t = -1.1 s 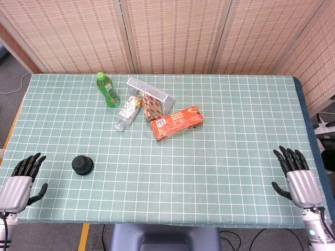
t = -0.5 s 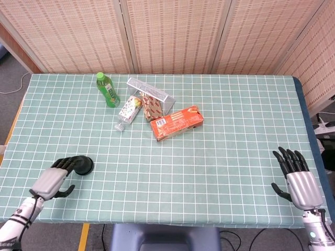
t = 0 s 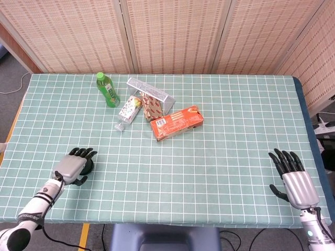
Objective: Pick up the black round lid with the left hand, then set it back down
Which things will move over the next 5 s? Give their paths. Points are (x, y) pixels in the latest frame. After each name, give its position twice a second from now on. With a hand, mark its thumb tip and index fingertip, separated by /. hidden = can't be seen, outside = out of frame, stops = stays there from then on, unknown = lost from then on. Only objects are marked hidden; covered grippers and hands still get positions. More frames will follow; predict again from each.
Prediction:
black round dome lid: (82, 165) (82, 165) (82, 165) (82, 165) (81, 165) (82, 164) (83, 164) (88, 154) (88, 139) (85, 138) (67, 148)
black round base tray with dice: (84, 166) (84, 166) (84, 166) (84, 166) (83, 166) (83, 165) (84, 165) (90, 155) (93, 140) (90, 138) (70, 149)
left robot hand: (86, 177)/(97, 152) (92, 178)/(101, 154) (86, 177)/(96, 153) (82, 177)/(92, 154) (81, 176)/(90, 155) (80, 175)/(89, 155) (81, 176)/(90, 155) (87, 166)/(93, 145) (89, 150)/(92, 129) (87, 146)/(88, 128) (69, 159)/(73, 138)

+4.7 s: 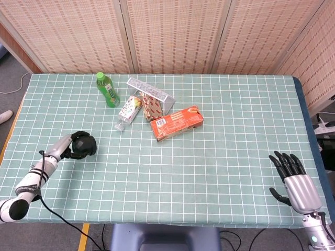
black round dome lid: (84, 145) (57, 151) (60, 154) (84, 151) (82, 157) (81, 158) (80, 157) (80, 157) (80, 157) (80, 157) (78, 155)
black round base tray with dice: (88, 145) (58, 152) (61, 155) (86, 152) (84, 158) stops
left robot hand: (85, 154)/(89, 134) (58, 162)/(63, 140) (62, 165)/(67, 143) (84, 163)/(90, 141) (81, 169)/(88, 147) (80, 171)/(89, 147) (80, 171)/(91, 146) (79, 171)/(91, 144) (75, 170)/(85, 144) (75, 169)/(83, 147) (73, 167)/(80, 143)
right robot hand: (270, 188)/(269, 156) (271, 188)/(271, 155) (270, 189)/(269, 156) (268, 190)/(266, 157) (267, 190)/(266, 157) stops

